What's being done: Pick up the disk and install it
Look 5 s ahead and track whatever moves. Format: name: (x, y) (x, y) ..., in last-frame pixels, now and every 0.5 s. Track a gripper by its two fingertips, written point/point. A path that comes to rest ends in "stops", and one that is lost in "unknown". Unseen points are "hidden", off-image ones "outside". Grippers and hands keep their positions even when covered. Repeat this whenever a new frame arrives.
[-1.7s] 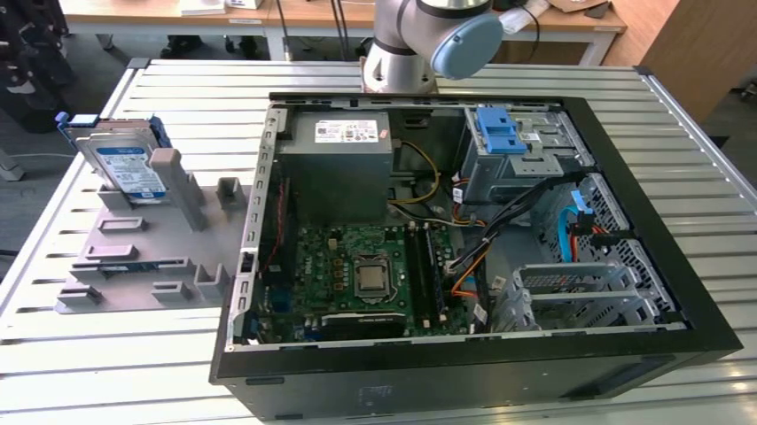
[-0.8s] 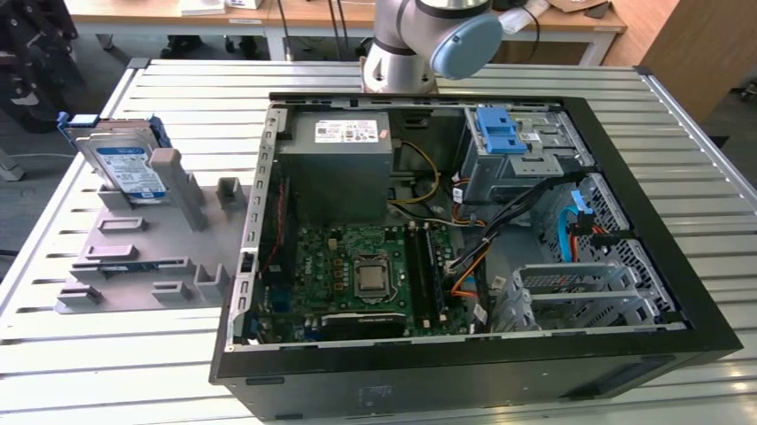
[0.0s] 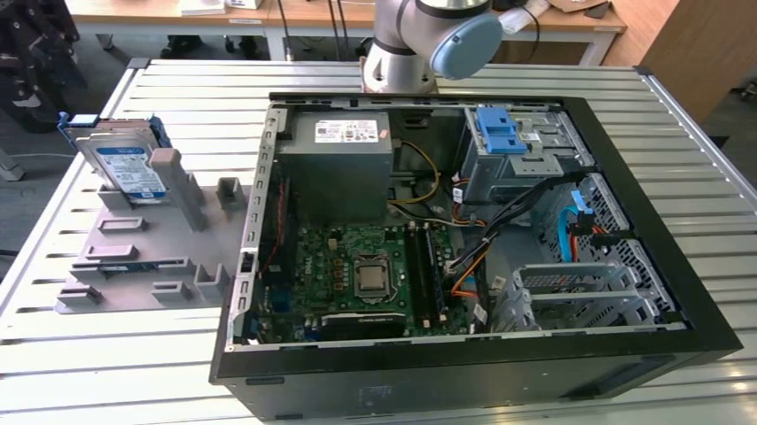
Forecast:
gripper: (79, 91)/(53, 121) (80, 90)/(55, 121) (82, 92)/(57, 123) (82, 94)/(58, 124) (83, 95)/(59, 125) (86, 97)/(62, 127) (88, 102)/(66, 133) (91, 107)/(70, 137) (94, 112)/(72, 142) stops

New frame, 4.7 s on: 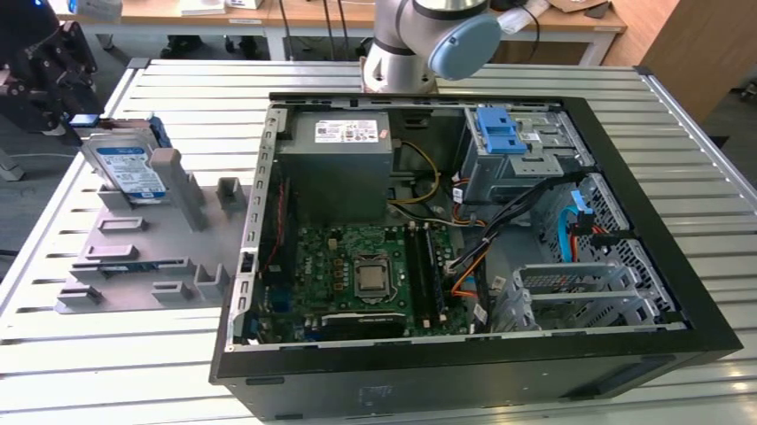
gripper: (96, 117)/(75, 147) (96, 117)/(75, 147) (97, 118)/(76, 148) (98, 122)/(81, 148) (99, 125)/(82, 151) (101, 129)/(84, 154) (102, 130)/(86, 155) (103, 132)/(87, 157) stops

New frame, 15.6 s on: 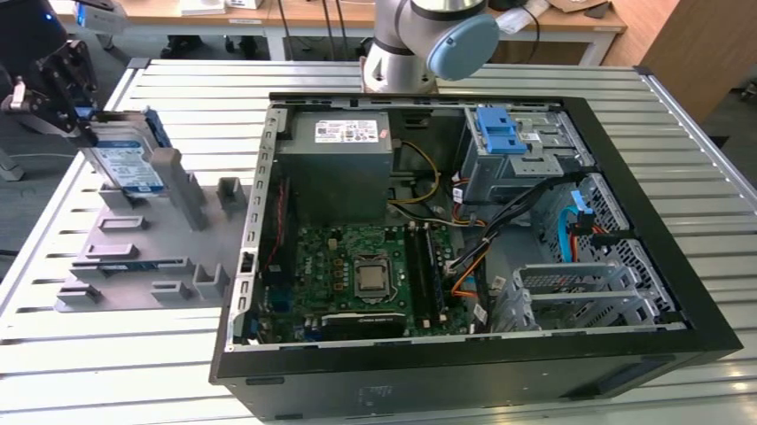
hard disk in blue caddy: (121, 152) (120, 151) (119, 148) (117, 145) (116, 143) (115, 141) (114, 139) (113, 136) (112, 134) stops
gripper: (97, 133)/(89, 148) (95, 131)/(87, 145) (94, 128)/(85, 142) (92, 125)/(83, 139) (90, 122)/(81, 137) (88, 120)/(79, 134) (87, 117)/(77, 131) (85, 115)/(76, 129) (83, 112)/(74, 126) stops

